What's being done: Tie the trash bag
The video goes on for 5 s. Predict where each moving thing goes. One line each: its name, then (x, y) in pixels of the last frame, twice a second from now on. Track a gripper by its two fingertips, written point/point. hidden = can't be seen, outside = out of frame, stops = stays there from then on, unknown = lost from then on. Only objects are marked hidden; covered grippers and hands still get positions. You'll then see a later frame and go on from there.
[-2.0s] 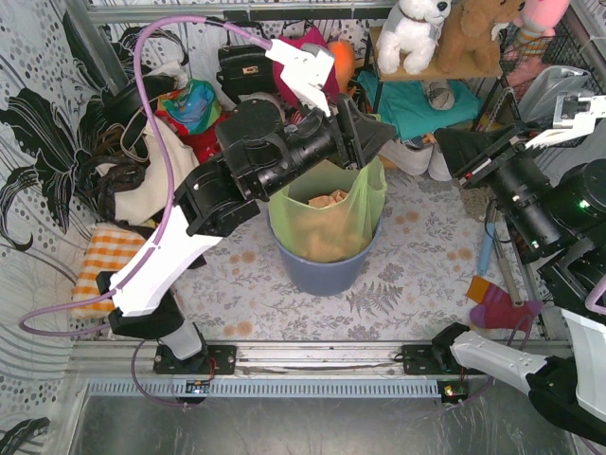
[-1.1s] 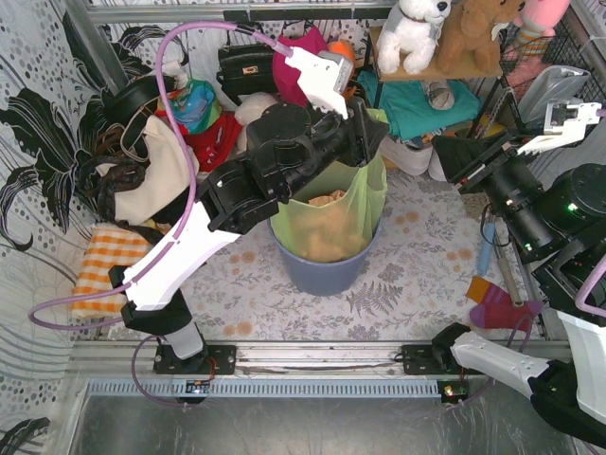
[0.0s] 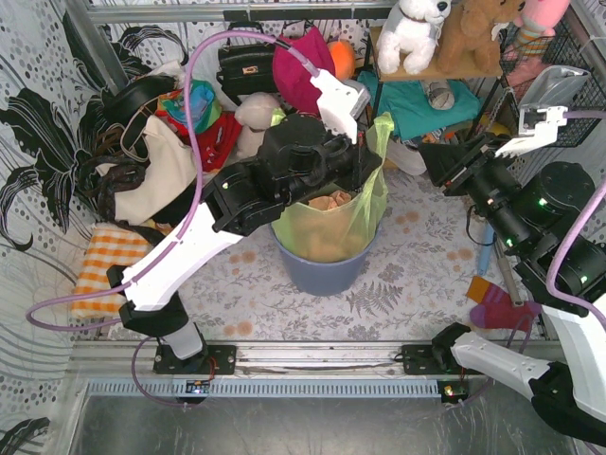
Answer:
robot's left gripper: (374, 158)/(378, 159) (357, 140)/(375, 147) (342, 132)/(361, 139) (343, 134)/(362, 141) (344, 136)/(362, 143) (345, 137)/(363, 144) (345, 137)/(363, 144) (345, 137)/(363, 144) (344, 133)/(366, 142) (354, 142)/(379, 157) (354, 137)/(377, 151)
robot's right gripper: (421, 144)/(426, 144) (402, 141)/(413, 141) (370, 129)/(378, 129) (378, 121)/(383, 120) (381, 119)/(384, 119) (381, 120)/(383, 120) (381, 120)/(383, 120) (382, 120)/(383, 120) (382, 116)/(382, 116) (382, 111)/(382, 111) (387, 119)/(394, 119)

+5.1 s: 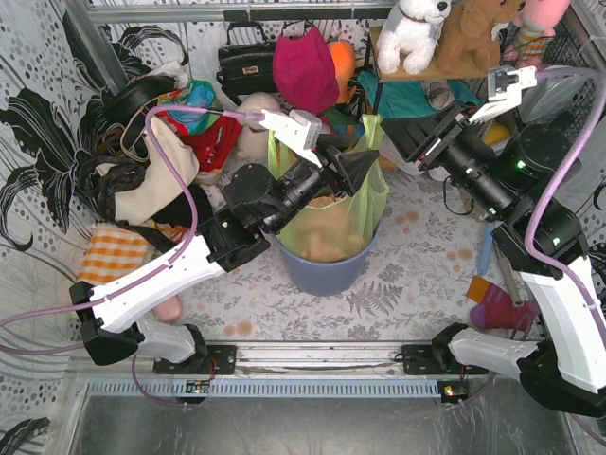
robot's left gripper: (354, 137)/(377, 151) (355, 137)/(378, 152) (353, 137)/(378, 153) (353, 128)/(385, 146) (364, 118)/(389, 147) (380, 126)/(386, 163) (380, 131)/(382, 154) (378, 124)/(381, 138) (373, 111)/(384, 139) (373, 112)/(383, 133) (381, 129)/(381, 129)
robot's right gripper: (385, 120)/(392, 120) (372, 119)/(376, 119) (372, 112)/(372, 112) (373, 115)/(373, 115) (376, 121)/(376, 121) stops

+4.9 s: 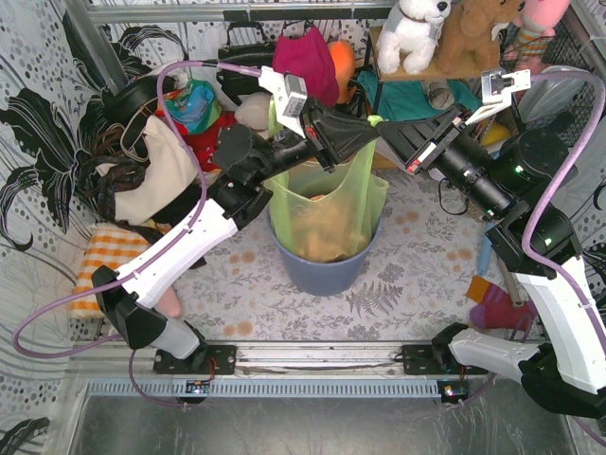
green plastic trash bag: (326, 198) (325, 202) (325, 210) stops
robot's left gripper: (379, 125)/(380, 127) (381, 151)/(381, 151) (377, 183)/(377, 183) (375, 188)/(375, 188) (375, 189)/(375, 189) (375, 189)/(375, 189) (376, 189)/(376, 189) (376, 189)/(376, 189) (376, 189)/(376, 189) (376, 191)/(376, 191) (372, 182)/(372, 182)
robot's right gripper: (379, 123)/(379, 123) (387, 107)/(393, 105) (320, 115)/(331, 96) (294, 121)/(303, 103) (286, 114)/(296, 99) (277, 118)/(285, 108) (280, 114)/(289, 105) (290, 109)/(294, 105) (289, 111)/(295, 104) (282, 112)/(287, 107) (289, 105)/(289, 105)

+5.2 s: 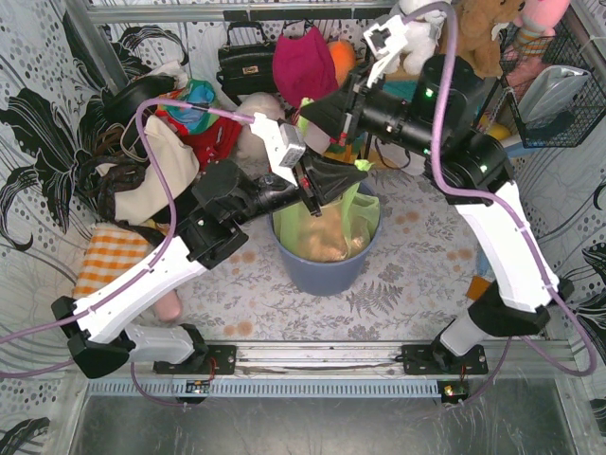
robot's left gripper: (367, 171)/(367, 171) (333, 166)/(333, 166) (322, 158)/(322, 158) (324, 157)/(324, 157) (326, 156)/(326, 156) (326, 156)/(326, 156) (327, 157)/(327, 157) (327, 157)/(327, 157) (330, 161)/(330, 161) (314, 150)/(333, 168) (242, 128)/(267, 134)
robot's right gripper: (305, 107)/(305, 107) (330, 135)/(330, 135) (341, 160)/(341, 160) (323, 187)/(323, 187) (306, 196)/(306, 196) (306, 191)/(306, 191) (306, 190)/(306, 190) (328, 177)/(328, 177) (334, 168)/(334, 168) (332, 159)/(332, 159) (335, 160)/(335, 160)

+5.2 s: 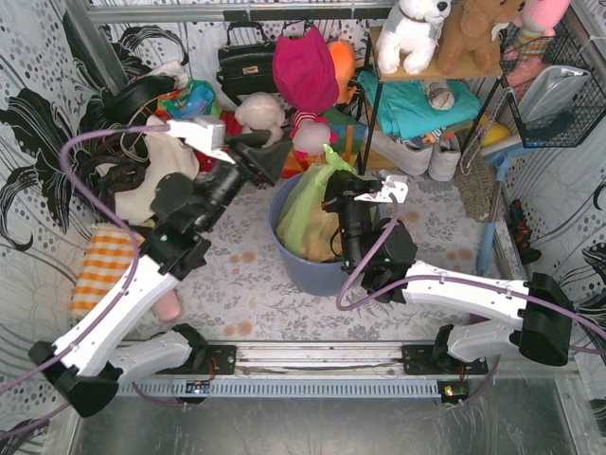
robot's left gripper: (273, 133)/(294, 144) (316, 165)/(326, 176) (306, 166)/(306, 166) (307, 158)/(321, 169) (318, 165)/(318, 165) (300, 160)/(300, 161) (316, 158)/(329, 167) (315, 164)/(315, 164) (308, 175)/(308, 175) (309, 196)/(309, 196) (311, 202)/(311, 202)
robot's right gripper: (336, 161)/(336, 161) (335, 165)/(335, 165) (340, 167)/(340, 167) (339, 167)/(339, 167) (338, 169)/(338, 169) (338, 170)/(338, 170) (338, 170)/(338, 170) (339, 171)/(339, 171) (337, 168)/(337, 168) (324, 162)/(324, 162) (305, 157)/(305, 157)

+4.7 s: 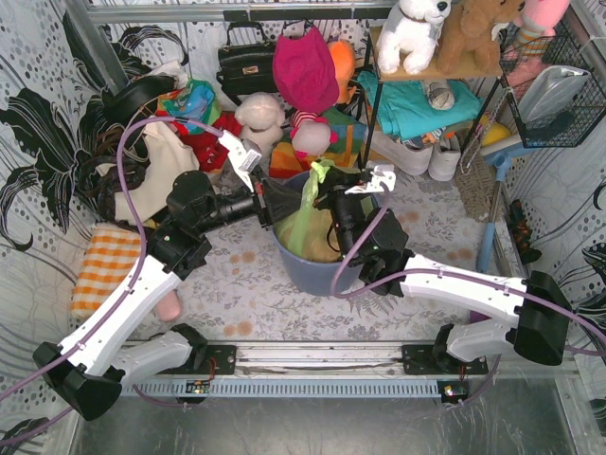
robot's left gripper: (311, 202)/(311, 202) (304, 197)/(307, 201) (275, 172)/(291, 186) (310, 190)/(310, 190) (311, 199)/(311, 199) (311, 204)/(311, 204) (293, 192)/(304, 203) (264, 182)/(279, 194) (263, 171)/(279, 183) (277, 179)/(283, 184) (282, 185)/(282, 185)
robot's right gripper: (321, 159)/(321, 159) (299, 162)/(299, 162) (294, 167)/(294, 167) (297, 165)/(297, 165) (297, 159)/(297, 159) (284, 163)/(284, 163) (282, 179)/(282, 179) (280, 185)/(280, 185) (276, 187)/(276, 187) (277, 184)/(277, 184) (281, 178)/(281, 178)

